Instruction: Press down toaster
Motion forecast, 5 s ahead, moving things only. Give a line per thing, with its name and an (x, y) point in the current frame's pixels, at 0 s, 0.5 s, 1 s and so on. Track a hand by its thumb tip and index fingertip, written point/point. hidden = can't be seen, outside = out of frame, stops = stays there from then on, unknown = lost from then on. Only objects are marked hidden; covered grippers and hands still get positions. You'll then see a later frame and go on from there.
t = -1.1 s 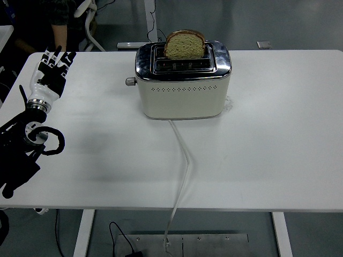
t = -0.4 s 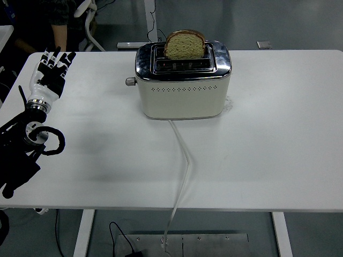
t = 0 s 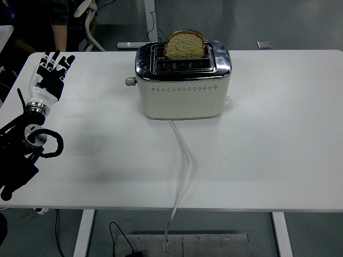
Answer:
black and white robot hand: (73, 56)/(48, 51) (80, 58)/(56, 45) (72, 70)/(44, 48) (55, 63)/(33, 29) (76, 79)/(69, 28) (80, 103)/(89, 54) (94, 116)/(108, 69) (105, 119)/(120, 75) (107, 122)/(123, 78) (112, 125)/(129, 81) (116, 128)/(133, 85)

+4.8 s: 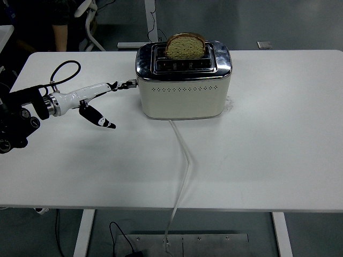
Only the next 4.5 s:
slice of bread: (185, 50) (185, 55) (185, 60) (185, 47) stops
silver toaster lever: (132, 84) (133, 88) (134, 92) (131, 81) stops
black and white robot hand: (115, 127)/(132, 83) (117, 130)/(133, 87) (117, 133)/(133, 92) (114, 138)/(128, 97) (101, 114)/(103, 71) (90, 86)/(72, 47) (82, 76)/(62, 53) (80, 67)/(58, 54) (87, 63)/(65, 52) (83, 56)/(59, 44)

